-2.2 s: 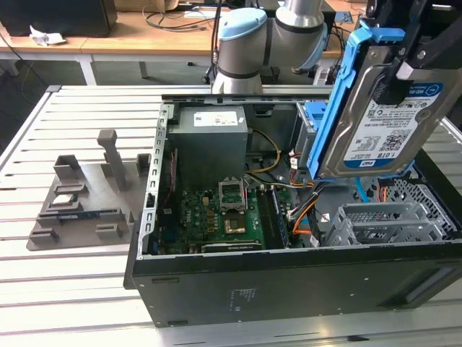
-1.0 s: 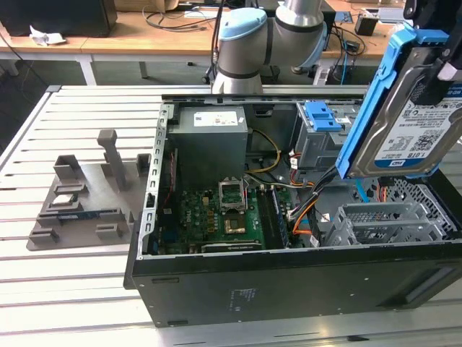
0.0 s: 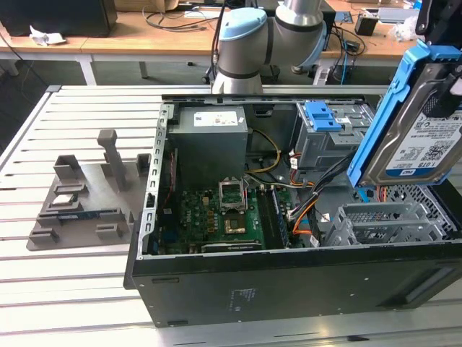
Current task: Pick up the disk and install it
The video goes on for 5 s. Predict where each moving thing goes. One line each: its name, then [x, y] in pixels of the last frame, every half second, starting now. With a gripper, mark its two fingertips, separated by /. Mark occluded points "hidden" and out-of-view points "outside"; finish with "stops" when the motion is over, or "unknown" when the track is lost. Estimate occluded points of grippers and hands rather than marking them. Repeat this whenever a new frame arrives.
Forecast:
hard disk in blue caddy: [428, 117] [424, 127] [421, 137] [417, 146] [413, 152] [411, 157] [411, 158] [411, 158] [411, 158] [411, 159] [410, 161]
gripper: [419, 97]/[434, 114] [422, 109]/[437, 126] [418, 119]/[431, 136] [413, 126]/[426, 143] [411, 132]/[423, 149] [409, 136]/[421, 152] [410, 137]/[423, 153] stops

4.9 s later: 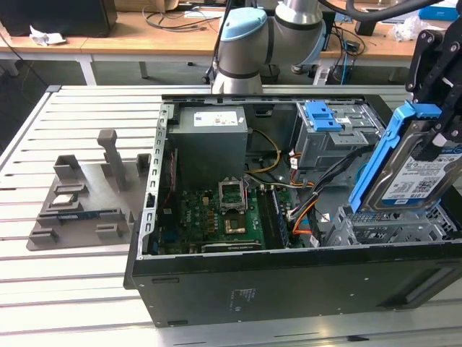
hard disk in blue caddy: [410, 160] [408, 164] [405, 168] [403, 173] [400, 178] [397, 182] [395, 186] [392, 191] [391, 193] [384, 210] [375, 231]
gripper: [410, 139]/[422, 155] [408, 142]/[420, 158] [405, 146]/[417, 162] [403, 148]/[414, 164] [400, 152]/[411, 168] [395, 159]/[406, 175] [391, 166]/[401, 183] [388, 171]/[398, 187] [386, 173]/[396, 190] stops

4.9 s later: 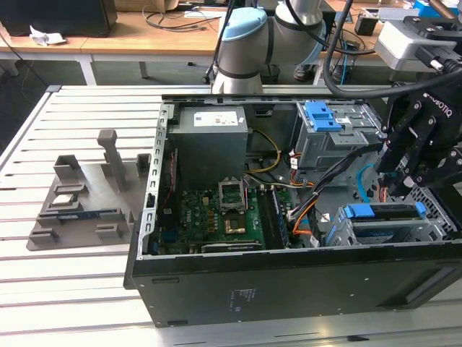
gripper: [385, 171]/[397, 191] [386, 173]/[396, 190] [390, 181]/[391, 182] [391, 181]/[391, 182] [391, 181]/[391, 182] [388, 178]/[393, 186] [388, 174]/[397, 190] [400, 170]/[410, 186] [411, 166]/[421, 181] [413, 167]/[424, 182] [413, 172]/[423, 186]

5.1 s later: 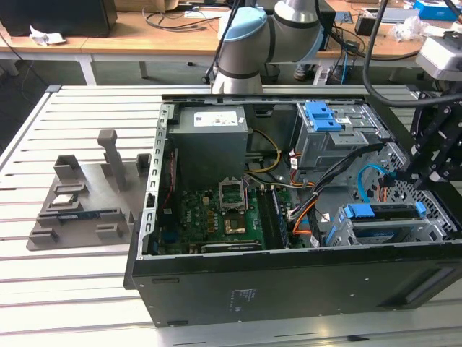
black power connector with red and orange wires: [385, 184] [385, 184] [385, 184] [385, 184] [385, 183] [385, 183] [387, 184] [390, 187] [393, 189] [395, 192] [395, 194]
gripper: [411, 172]/[421, 186] [405, 166]/[414, 180] [400, 168]/[408, 181] [400, 168]/[409, 182] [402, 172]/[406, 178] [403, 173]/[405, 177] [403, 174]/[405, 177] [399, 175]/[401, 179] [403, 183]/[405, 186] [408, 190]/[410, 194] [409, 193]/[411, 197]

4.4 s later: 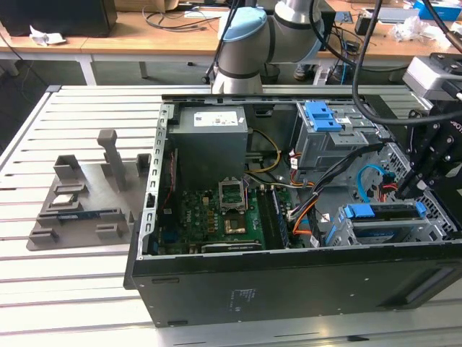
black power connector with red and orange wires: [395, 192] [395, 194] [395, 196] [395, 199] stops
gripper: [407, 189]/[410, 193] [409, 193]/[411, 196] [408, 197]/[410, 201] [404, 197]/[406, 201] [402, 198]/[404, 201] [401, 199]/[404, 202] [401, 199]/[404, 203] [401, 200]/[403, 204] stops

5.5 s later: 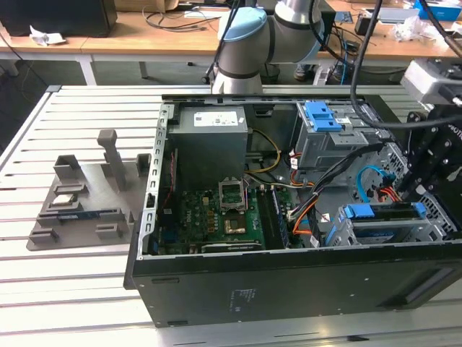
gripper: [402, 194]/[407, 202] [413, 178]/[415, 182] [421, 164]/[422, 165] [424, 160]/[424, 161] [424, 160]/[424, 161] [420, 155]/[428, 166] [416, 157]/[427, 171] [415, 165]/[426, 180] [406, 169]/[416, 185] [399, 172]/[409, 187] [390, 172]/[401, 187]

